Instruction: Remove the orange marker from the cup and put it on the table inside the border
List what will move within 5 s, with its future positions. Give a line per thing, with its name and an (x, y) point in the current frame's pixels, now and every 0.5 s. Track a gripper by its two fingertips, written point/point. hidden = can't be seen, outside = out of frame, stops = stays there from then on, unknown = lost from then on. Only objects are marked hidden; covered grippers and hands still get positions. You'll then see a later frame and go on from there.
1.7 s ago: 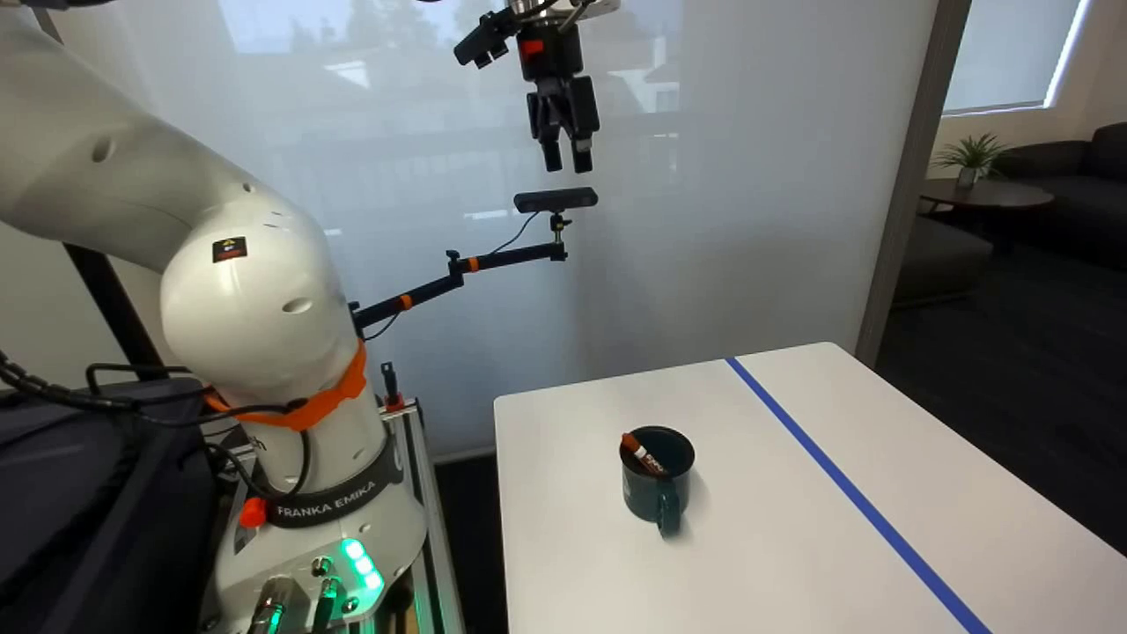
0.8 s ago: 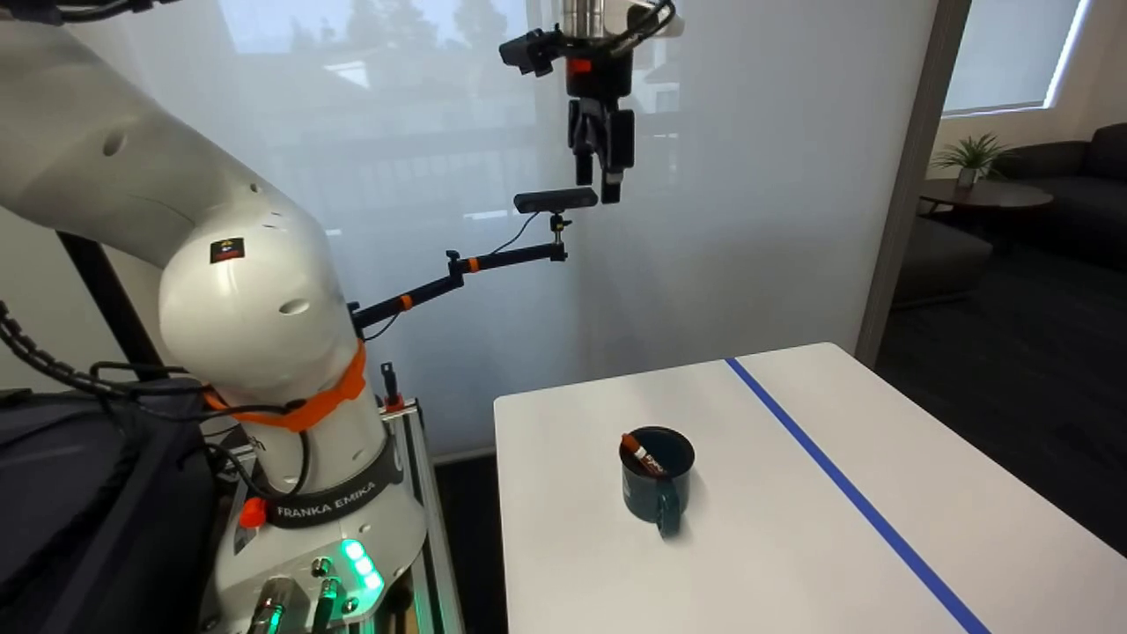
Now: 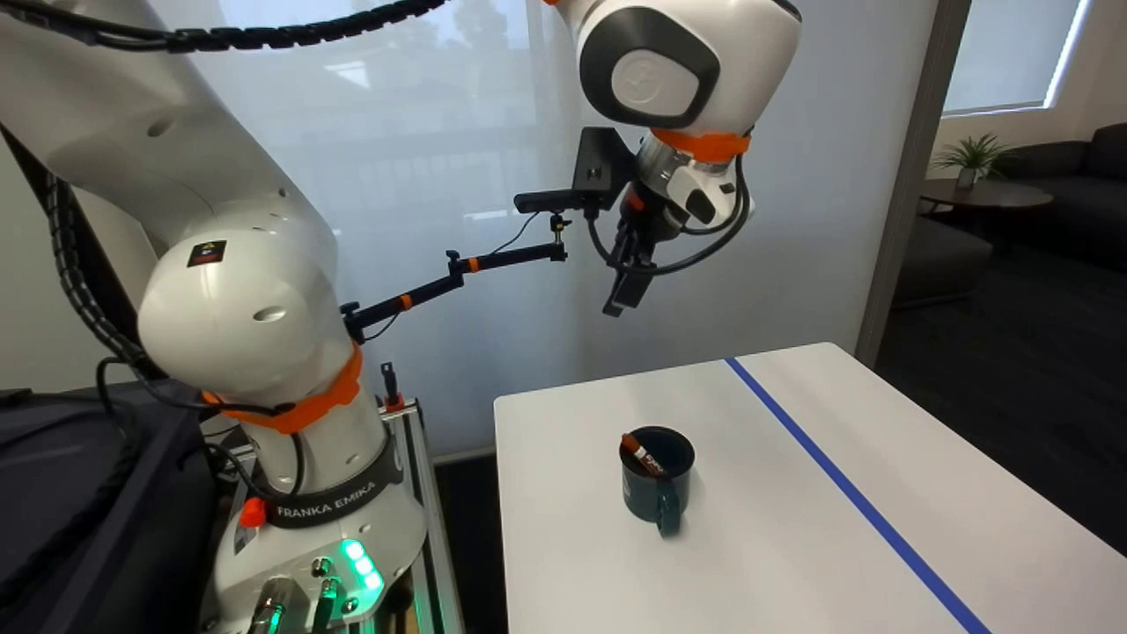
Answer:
gripper: (611, 315)/(613, 271) (624, 359)/(630, 312) (637, 387)/(643, 340) (637, 410)/(642, 365) (629, 420)/(635, 386) (624, 434)/(631, 407) (626, 446)/(635, 419) (634, 448)/(641, 425) (637, 455)/(644, 432) (640, 456)/(646, 432) (634, 461)/(640, 440)

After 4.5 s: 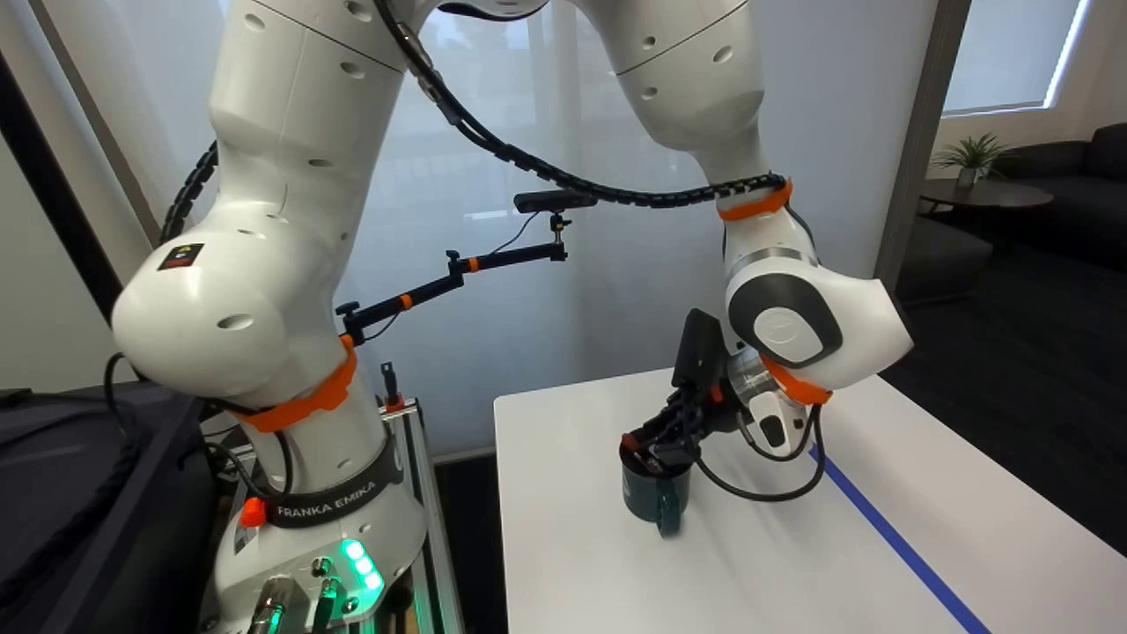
orange marker: (650, 463) (650, 463) (650, 463) (653, 452) (664, 423) (681, 383) (696, 355) (696, 399) (696, 411) (697, 424) (699, 431)
gripper: (640, 456)/(646, 432) (635, 461)/(640, 439) (634, 465)/(638, 449) (636, 458)/(639, 449) (642, 427)/(645, 418) (666, 372)/(666, 364) (682, 358)/(682, 351) (685, 407)/(683, 398) (691, 416)/(688, 408) (690, 424)/(686, 415) (696, 429)/(683, 398)

